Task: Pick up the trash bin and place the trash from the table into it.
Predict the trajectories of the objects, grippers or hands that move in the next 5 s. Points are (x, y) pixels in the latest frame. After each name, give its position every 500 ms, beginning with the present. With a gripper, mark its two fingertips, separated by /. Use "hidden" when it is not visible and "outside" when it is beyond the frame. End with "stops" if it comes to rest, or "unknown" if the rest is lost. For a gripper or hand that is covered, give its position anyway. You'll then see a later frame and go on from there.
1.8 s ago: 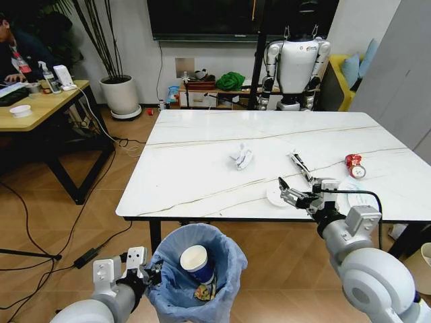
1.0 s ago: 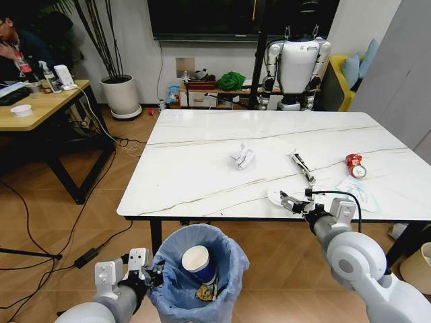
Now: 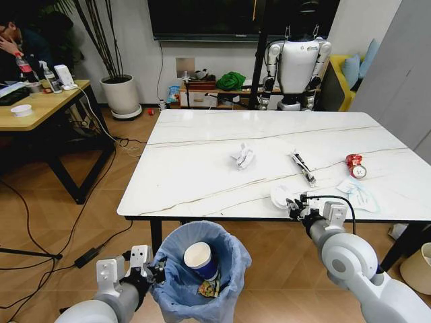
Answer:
white plastic cup lid: (283, 197) (284, 198) (284, 196) (265, 194) (230, 217) (202, 247) (196, 269) (194, 290) stops
robot's right gripper: (294, 200)/(288, 199) (292, 200)/(291, 200) (294, 196)/(294, 196) (278, 191)/(278, 191) (239, 210)/(239, 210) (213, 235)/(213, 235) (231, 211)/(217, 218) (266, 154)/(241, 155) (260, 148)/(236, 145) (254, 154)/(231, 151) (246, 154)/(228, 151)

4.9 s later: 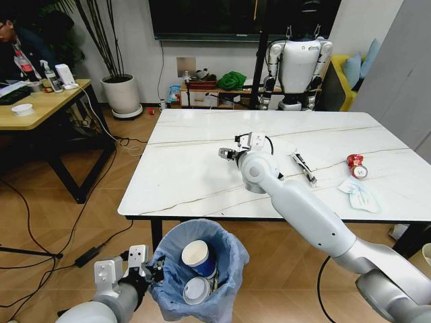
trash bin with blue liner: (199, 274) (198, 273) (196, 273) (194, 272) (192, 271) (188, 273) (188, 271) (193, 268) (197, 269) (200, 272) (202, 276)
white plastic cup lid: (196, 291) (195, 290) (194, 290) (192, 290) (190, 289) (186, 292) (186, 288) (191, 285) hidden hidden hidden
crumpled white tissue: hidden hidden (235, 161) (230, 176) (224, 190) (221, 209) (205, 210) (196, 234) (197, 263) (199, 283) (201, 287)
robot's left gripper: (164, 258)/(164, 258) (162, 258)/(162, 258) (162, 258)/(162, 258) (161, 257)/(161, 257) (160, 257)/(160, 257) (152, 260)/(152, 260) (153, 258)/(153, 258) (158, 252)/(158, 252) (163, 253)/(163, 253) (165, 255)/(165, 255) (165, 260)/(165, 260)
robot's right gripper: (245, 154)/(224, 150) (243, 152)/(235, 151) (243, 145)/(243, 145) (234, 144)/(234, 144) (233, 166)/(233, 166) (234, 217)/(234, 217) (220, 200)/(220, 200) (206, 228)/(206, 228) (213, 235)/(206, 242) (255, 175)/(231, 187) (310, 163)/(278, 168)

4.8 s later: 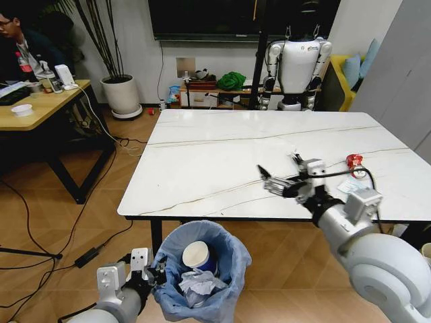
trash bin with blue liner: (201, 275) (202, 278) (202, 280) (203, 281) (203, 281) (203, 281) (204, 283) (206, 284) stops
crumpled white tissue: (201, 286) (201, 288) (201, 291) (201, 292) (201, 292) (202, 292) (203, 294) stops
light blue face mask: (358, 195) (345, 196) (331, 196) (308, 197) (280, 198) (262, 199) (263, 199) (264, 199) (265, 198) stops
crushed red soda can: (356, 166) (343, 166) (331, 167) (311, 167) (287, 168) (272, 168) stops
long black and white wrapper: (302, 168) (290, 169) (279, 169) (258, 171) (234, 172) (218, 172) stops
robot's left gripper: (165, 258)/(166, 258) (165, 263)/(165, 263) (166, 264)/(167, 264) (166, 264)/(166, 264) (166, 263)/(166, 263) (166, 265)/(166, 265) (167, 267)/(167, 267) (170, 267)/(170, 267) (171, 265)/(171, 265) stops
robot's right gripper: (294, 159)/(263, 166) (313, 166)/(281, 170) (316, 163)/(284, 167) (315, 161)/(283, 165) (313, 163)/(281, 167) (305, 177)/(276, 178) (290, 189)/(264, 189) (286, 190)/(262, 191) (286, 197)/(263, 197) (280, 198)/(266, 198) (274, 197)/(273, 197)

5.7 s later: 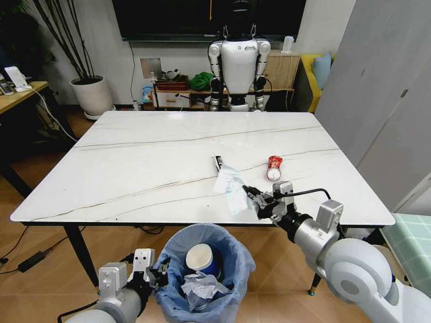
trash bin with blue liner: (204, 278) (195, 273) (196, 273) (197, 274) (198, 274) (198, 276) (197, 277) (198, 278) (200, 281) (205, 283) (208, 282)
crumpled white tissue: (203, 289) (195, 283) (195, 284) (196, 285) (196, 285) (196, 287) (196, 289) (197, 291) (200, 295) (205, 296) (209, 295)
light blue face mask: (232, 188) (197, 220) (196, 235) (196, 250) (195, 265) (198, 267) (199, 268) (198, 278) (198, 283) (200, 284) (203, 282)
robot's left gripper: (168, 259)/(168, 259) (158, 257)/(158, 257) (163, 258)/(163, 258) (163, 258)/(163, 258) (163, 258)/(163, 258) (163, 259)/(163, 259) (162, 261)/(162, 261) (162, 261)/(162, 261) (165, 265)/(165, 265) (168, 265)/(168, 265) (172, 263)/(172, 263)
robot's right gripper: (241, 189)/(241, 189) (208, 217)/(208, 217) (200, 242)/(200, 242) (211, 231)/(199, 244) (218, 224)/(195, 248) (219, 233)/(195, 259) (229, 231)/(206, 256) (235, 237)/(211, 261) (262, 192)/(235, 202) (285, 159)/(260, 158) (289, 163)/(265, 161)

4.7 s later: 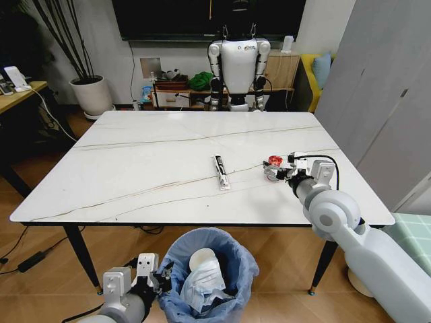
trash bin with blue liner: (207, 283) (209, 282) (207, 281) (207, 279) (206, 278) (204, 277) (200, 275) (197, 272) (198, 271) stops
crumpled white tissue: (208, 295) (209, 295) (208, 293) (207, 292) (206, 290) (204, 289) (201, 287) (198, 285) (200, 283) stops
light blue face mask: (203, 283) (203, 282) (202, 281) (201, 279) (201, 278) (199, 277) (196, 275) (193, 273) (195, 272) stops
crushed red soda can: (274, 168) (274, 168) (274, 168) (273, 168) (273, 167) (263, 170) (246, 175) (234, 198) (215, 214) (186, 217) (192, 233)
robot's left gripper: (171, 264)/(171, 264) (172, 263)/(172, 263) (171, 262)/(171, 262) (169, 261)/(169, 261) (169, 259)/(170, 259) (169, 258)/(169, 258) (168, 258)/(168, 258) (162, 257)/(162, 257) (163, 256)/(163, 256) stops
robot's right gripper: (290, 163)/(265, 161) (284, 164)/(261, 162) (282, 169)/(258, 168) (280, 172)/(259, 171) (274, 172)/(264, 171) (275, 166)/(265, 166) (257, 174)/(245, 176) (242, 213)/(230, 217) (224, 219)/(213, 227) (201, 221)/(191, 239) (207, 236)/(200, 254)

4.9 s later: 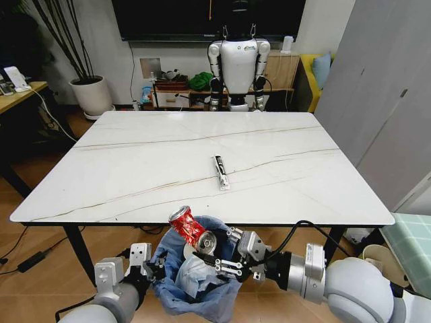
crumpled white tissue: (202, 282) (202, 285) (203, 288) (203, 291) (205, 290) (207, 289) (207, 287) (207, 286) (206, 285) stops
crushed red soda can: (193, 230) (189, 245) (186, 259) (183, 274) (185, 273) (187, 273) (187, 271) (187, 269) (186, 268) stops
long black and white wrapper: (221, 172) (221, 172) (221, 172) (221, 172) (221, 172) (221, 172) (220, 172) (218, 172) (220, 165) (215, 149) (215, 170)
robot's right gripper: (205, 235)/(198, 253) (212, 231)/(199, 258) (246, 187)/(221, 202) (256, 169)/(232, 172) (243, 169)/(220, 171) (233, 170)/(210, 172) (224, 174)/(209, 175) (218, 179)/(215, 180) (220, 177)/(220, 177) (222, 161)/(221, 161) (225, 185)/(225, 185)

